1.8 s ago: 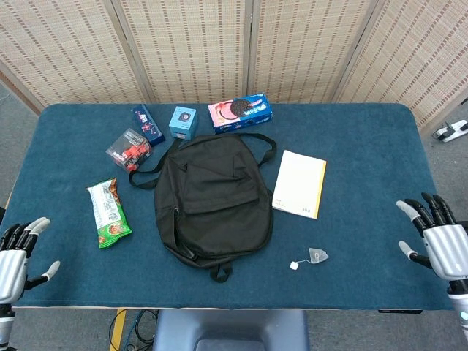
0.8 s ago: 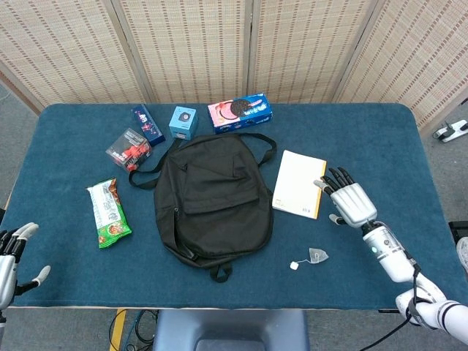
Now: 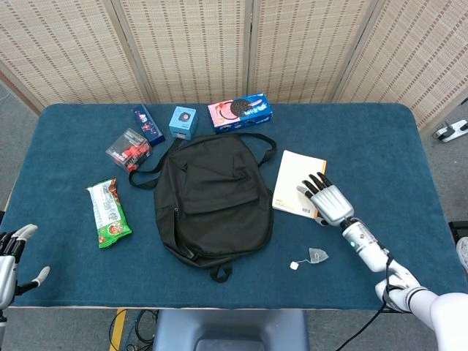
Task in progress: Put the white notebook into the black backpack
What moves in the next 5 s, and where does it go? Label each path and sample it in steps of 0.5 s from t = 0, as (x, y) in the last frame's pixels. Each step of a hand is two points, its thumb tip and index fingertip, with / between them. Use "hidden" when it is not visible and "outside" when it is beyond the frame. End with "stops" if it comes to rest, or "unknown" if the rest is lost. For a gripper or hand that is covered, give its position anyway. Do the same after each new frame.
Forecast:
white notebook: (299, 184) (299, 184) (298, 183) (298, 183) (298, 183) (298, 183) (293, 177) (289, 172) (287, 171) stops
right hand: (316, 218)/(298, 187) (317, 217)/(299, 188) (321, 219)/(303, 188) (319, 216)/(301, 184) (317, 216)/(298, 186) (316, 215)/(297, 186) (309, 208)/(291, 185) (299, 201)/(284, 180) (295, 198)/(283, 180) (294, 198)/(287, 184) (294, 200)/(290, 189)

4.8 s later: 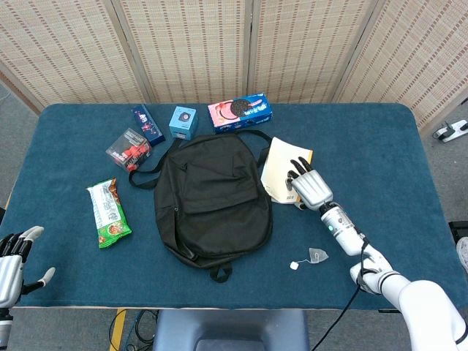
white notebook: (287, 171) (283, 168) (284, 167) (298, 166) (339, 162) (361, 161) (369, 161) (368, 163) stops
left hand: (54, 268)/(43, 228) (53, 268)/(42, 229) (53, 268)/(42, 229) (55, 263)/(46, 222) (80, 244)/(80, 203) (140, 240)/(154, 203) (185, 240)/(208, 208) (196, 249)/(221, 218) (202, 254)/(225, 224) (205, 248)/(220, 225) (204, 234)/(208, 223)
right hand: (295, 203)/(289, 189) (293, 196)/(291, 189) (298, 195)/(297, 189) (317, 181)/(317, 173) (359, 168)/(362, 160) (385, 167)/(389, 160) (394, 167)/(399, 161) (392, 169)/(397, 163) stops

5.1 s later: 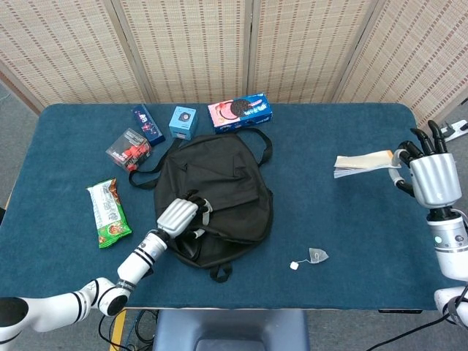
white notebook: (366, 163) (347, 163) (293, 187) (244, 205) (217, 220) (212, 223) (206, 220) (201, 215) (203, 215) (206, 216) (207, 216)
left hand: (203, 231)/(205, 223) (196, 200)/(195, 191) (191, 178)/(188, 168) (190, 170)/(185, 159) (188, 170)/(183, 159) (187, 172)/(182, 161) (186, 173)/(181, 162) (185, 174)/(180, 163) (184, 175)/(180, 165) (186, 185)/(185, 173) (184, 200)/(188, 179)
right hand: (389, 169)/(394, 164) (377, 173)/(381, 167) (327, 194)/(330, 187) (272, 208)/(273, 200) (238, 219)/(235, 211) (235, 226)/(230, 217) (231, 222)/(226, 215) (223, 214)/(217, 206) (228, 211)/(213, 195) (258, 212)/(233, 182) (304, 211)/(281, 170)

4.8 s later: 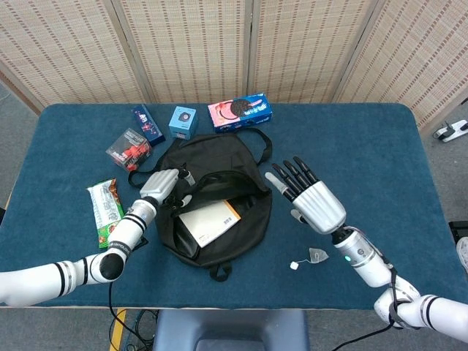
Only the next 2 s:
left hand: (191, 196)/(194, 184) (175, 207)/(179, 173) (120, 201)/(116, 170) (73, 220)/(64, 188) (53, 246)/(42, 212)
right hand: (292, 212)/(266, 174) (322, 208)/(304, 163) (350, 203)/(343, 177) (379, 219)/(376, 194) (399, 233)/(400, 206)

